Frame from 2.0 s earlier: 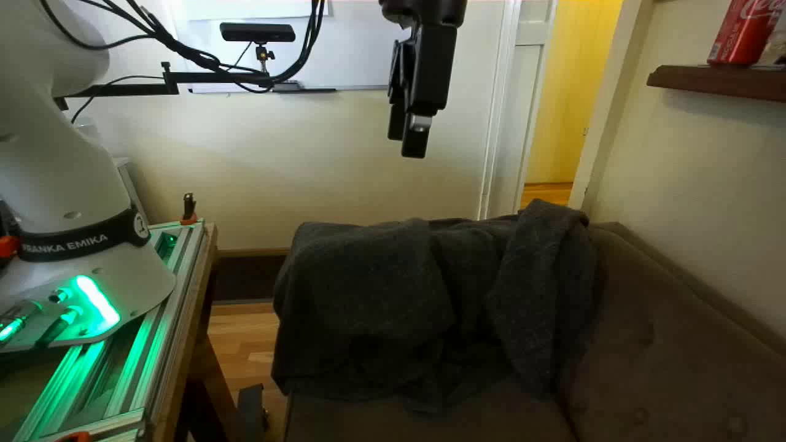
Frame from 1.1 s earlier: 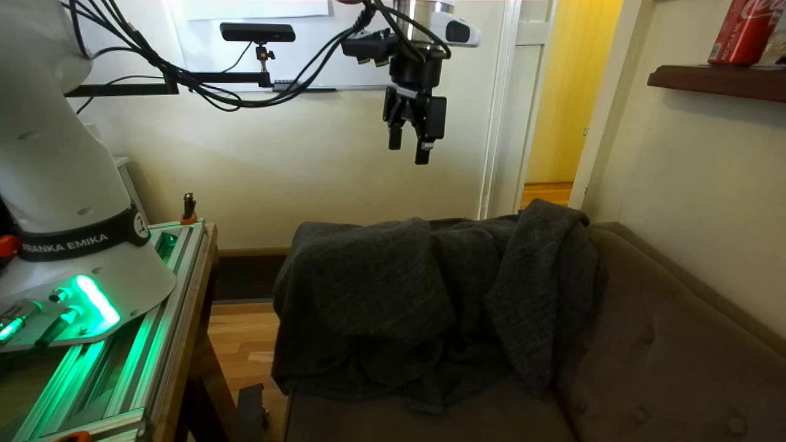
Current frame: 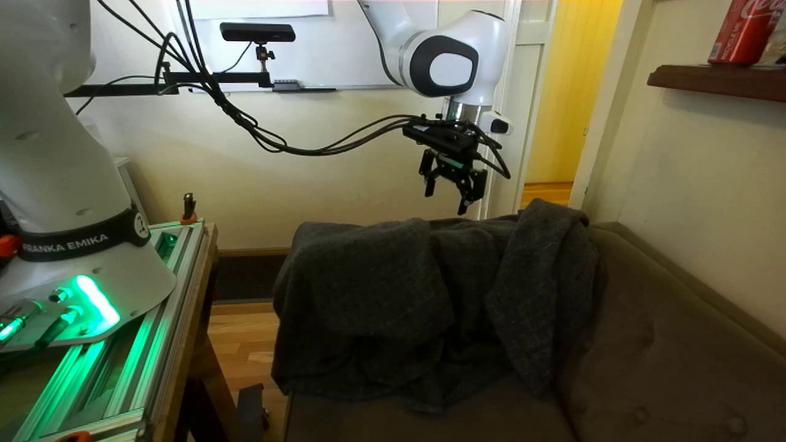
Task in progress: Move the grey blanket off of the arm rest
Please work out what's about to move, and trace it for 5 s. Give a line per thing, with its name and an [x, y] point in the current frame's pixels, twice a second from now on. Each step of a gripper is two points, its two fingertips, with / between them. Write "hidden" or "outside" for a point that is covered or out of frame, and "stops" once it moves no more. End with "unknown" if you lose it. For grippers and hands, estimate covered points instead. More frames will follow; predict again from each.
grey blanket: [435, 304] [435, 304] [435, 304] [435, 303] [438, 297] [464, 268] [491, 248] [511, 249] [580, 282] [577, 310] [574, 315]
gripper: [461, 214]/[431, 198] [475, 227]/[445, 212] [473, 245]/[455, 237] [469, 235]/[467, 234] [510, 170]/[509, 170] [588, 44]/[588, 44] outside outside outside outside outside

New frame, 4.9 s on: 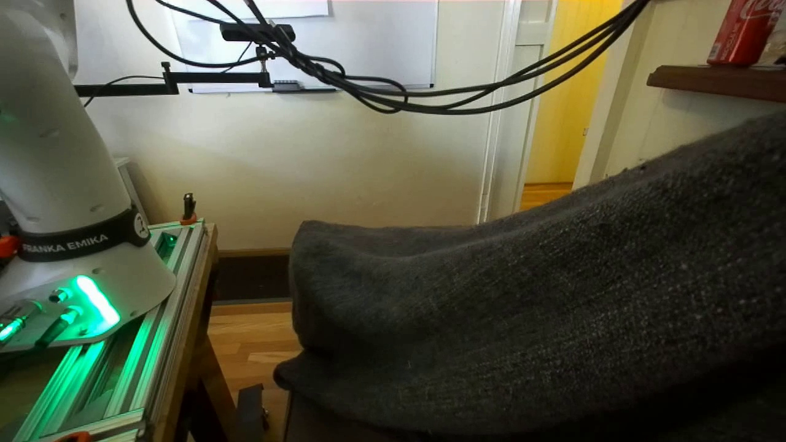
grey blanket: [577, 312] [554, 337] [492, 340] [448, 341] stops
gripper: outside outside [645, 283]/[644, 283] [576, 231]/[549, 226] [499, 186]/[462, 177] [433, 195]/[400, 186] [443, 198]/[408, 189] [433, 216]/[397, 211] [423, 231]/[392, 231] [416, 234]/[403, 235] [449, 199]/[449, 199]

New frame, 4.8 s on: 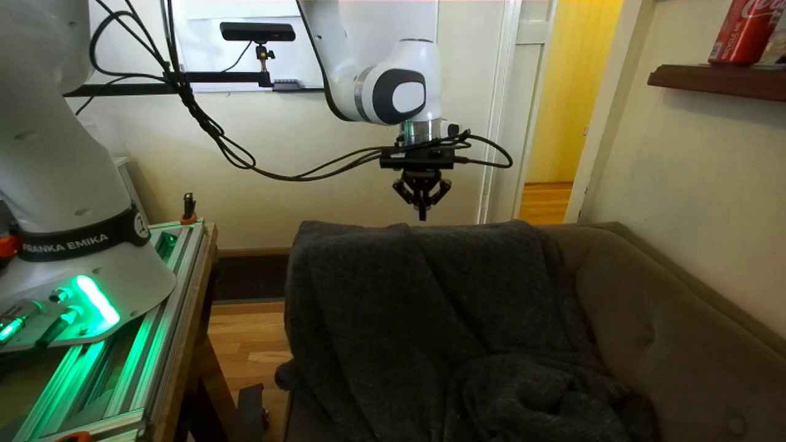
grey blanket: [448, 341] [448, 341] [448, 341] [448, 341] [448, 341] [448, 341] [448, 340] [447, 336] [447, 334] [501, 337] [567, 360]
gripper: [425, 218]/[424, 218] [436, 187]/[432, 187] [421, 196]/[396, 196] [425, 215]/[388, 218] [416, 232]/[388, 235] [409, 235]/[400, 236] [411, 232]/[410, 232] [473, 209]/[472, 209] [478, 210]/[477, 210] [638, 215]/[635, 216] outside

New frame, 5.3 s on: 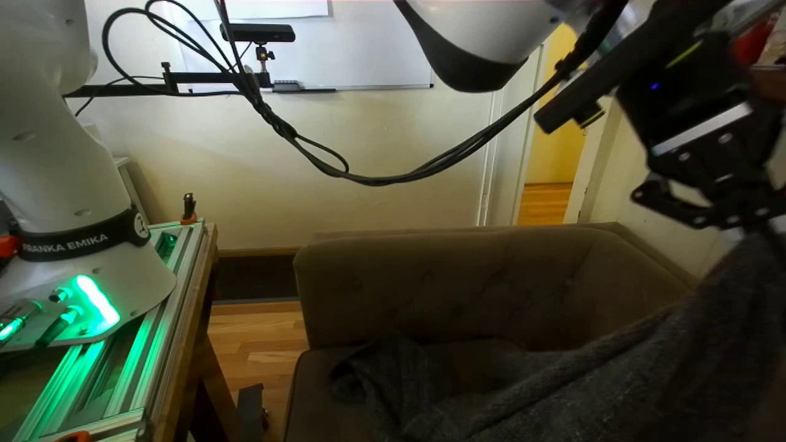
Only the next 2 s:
grey blanket: [609, 382] [515, 386] [491, 400] stops
gripper: outside/[785, 266] [555, 293]/[552, 292] [544, 270]/[515, 260] [569, 231]/[506, 212] [530, 214]/[479, 191]

